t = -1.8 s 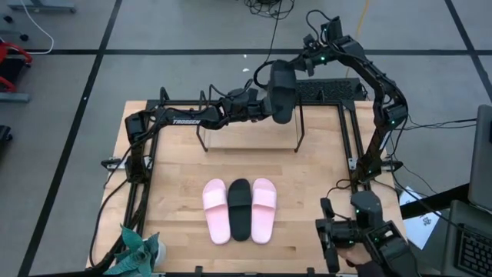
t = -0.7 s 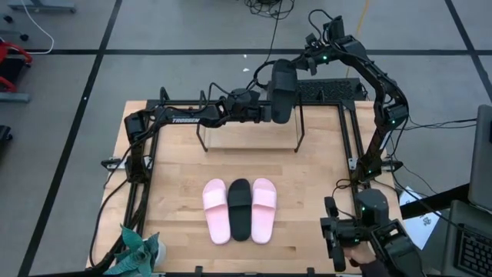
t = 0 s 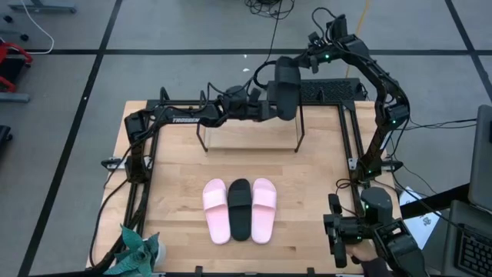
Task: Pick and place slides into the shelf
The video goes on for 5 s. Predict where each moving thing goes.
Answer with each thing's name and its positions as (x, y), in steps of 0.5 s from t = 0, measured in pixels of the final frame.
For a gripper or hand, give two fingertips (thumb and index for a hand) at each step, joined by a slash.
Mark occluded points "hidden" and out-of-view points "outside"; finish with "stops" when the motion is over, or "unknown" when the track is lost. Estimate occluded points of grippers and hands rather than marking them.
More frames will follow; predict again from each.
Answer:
black slide sandal: (288, 88) (288, 84) (283, 89) (284, 99) (284, 102) (284, 106) (283, 115) (282, 118) (279, 114) (279, 117) (281, 119)
hand on the right: (347, 245)/(341, 253) (347, 245)/(341, 253) (338, 245)/(332, 253) (331, 245)/(325, 253) (329, 247)/(322, 254) (326, 250)/(320, 257) (321, 254)/(314, 261) (318, 255)/(311, 262) (316, 251)/(310, 259) stops
robot's left gripper: (283, 119)/(285, 118) (282, 129)/(285, 127) (270, 147)/(275, 147) stops
robot's right gripper: (291, 60)/(291, 60) (292, 58)/(292, 57) (287, 63)/(287, 62) (284, 74)/(284, 74) (284, 77)/(284, 77) (283, 83)/(283, 83) (281, 93)/(281, 93) (280, 92)/(281, 92) (279, 89)/(279, 89) (277, 95)/(277, 95) (280, 97)/(280, 97)

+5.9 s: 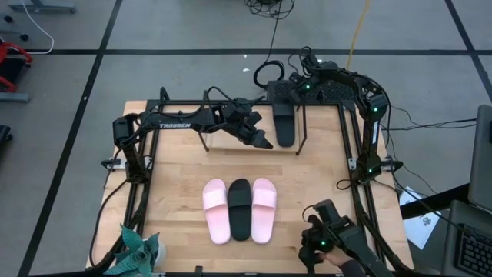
hand on the right: (317, 255)/(310, 262) (319, 258)/(311, 265) (321, 261)/(312, 267) (323, 262)/(313, 269) (327, 262)/(317, 270) (337, 266)/(327, 274) outside outside outside outside outside
robot's left gripper: (267, 147)/(272, 148) (267, 146)/(272, 148) (267, 145)/(272, 147) (267, 143)/(273, 145) (267, 139)/(273, 142) (270, 119)/(275, 125) (282, 123)/(286, 133) (276, 114)/(282, 125) (279, 116)/(285, 126) (273, 109)/(279, 119) (240, 82)/(249, 91)
robot's right gripper: (284, 103)/(284, 102) (285, 103)/(285, 103) (286, 105)/(286, 105) (287, 102)/(288, 100) (288, 96)/(290, 93) (291, 72)/(294, 68) (297, 65)/(299, 59) (294, 70)/(296, 64) (294, 69)/(296, 64) (294, 73)/(296, 68) (283, 114)/(282, 107)

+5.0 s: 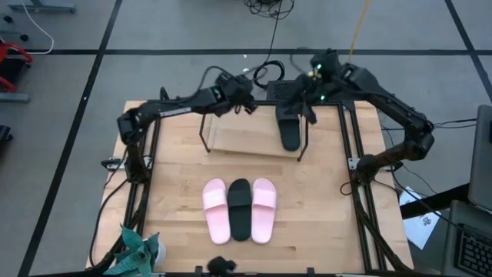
robot's left gripper: (240, 82)/(249, 91) (220, 78)/(231, 86) stops
robot's right gripper: (283, 114)/(282, 107) (282, 119)/(283, 110) (283, 126)/(283, 118) (283, 128)/(282, 121) (283, 124)/(282, 117) (284, 125)/(283, 118) (283, 123)/(282, 116) (281, 120)/(281, 117) (281, 120)/(281, 115) (282, 120)/(282, 111) (284, 120)/(284, 111)

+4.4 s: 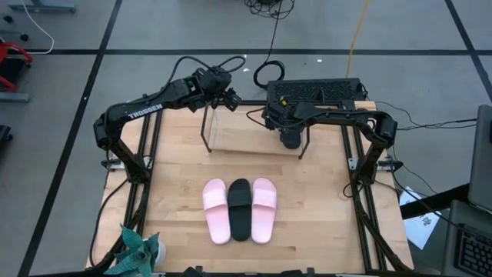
robot's right gripper: (282, 120)/(282, 112) (283, 119)/(283, 110) (284, 122)/(284, 113) (284, 118)/(284, 110) (289, 119)/(289, 111) (288, 117)/(287, 108) (286, 113)/(286, 104) (284, 111)/(284, 108) (285, 109)/(285, 109) (286, 109)/(286, 109) (287, 104)/(287, 104)

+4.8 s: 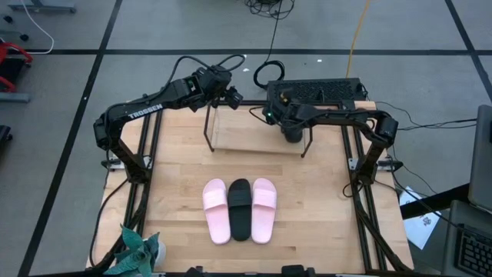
black slide sandal: (291, 119) (291, 125) (291, 127) (291, 126) (292, 126) (293, 127) (294, 127) (295, 129) (295, 132) stops
robot's right gripper: (284, 104)/(284, 103) (286, 110)/(286, 110) (287, 113)/(287, 113) (289, 111)/(289, 111) (291, 111)/(291, 111) (291, 115)/(291, 115) (289, 117)/(289, 116) (288, 122)/(288, 116) (289, 124)/(289, 117) (287, 124)/(287, 117) (292, 127)/(293, 120)

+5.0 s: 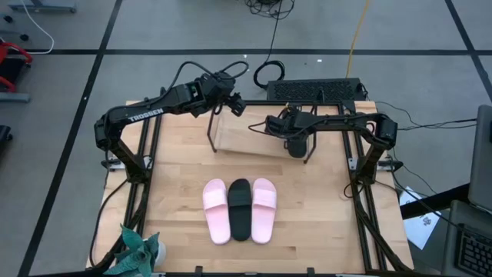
robot's right gripper: (292, 127)/(293, 120) (295, 127)/(296, 121) (295, 125)/(295, 122) (297, 128)/(298, 125) (295, 132)/(296, 125) (294, 132)/(295, 122) (297, 130)/(297, 122) (298, 127)/(298, 126) (300, 121)/(300, 121) (306, 123)/(306, 123) (307, 125)/(307, 125)

